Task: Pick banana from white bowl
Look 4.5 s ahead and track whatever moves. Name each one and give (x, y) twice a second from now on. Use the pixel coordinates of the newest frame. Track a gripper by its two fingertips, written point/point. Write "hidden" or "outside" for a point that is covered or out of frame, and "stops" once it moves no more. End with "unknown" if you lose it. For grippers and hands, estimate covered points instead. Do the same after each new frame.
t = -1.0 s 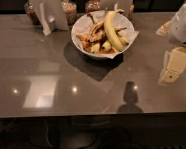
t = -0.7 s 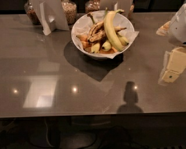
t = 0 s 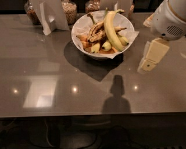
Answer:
robot gripper: (141, 72)/(145, 24) (123, 58)/(134, 17) (110, 43)/(123, 14) (108, 39)/(121, 15) (106, 38)/(118, 18) (106, 39)/(116, 21) (105, 39)/(114, 23) (106, 39)/(114, 24) (108, 39)/(114, 27) (108, 38)/(113, 28)

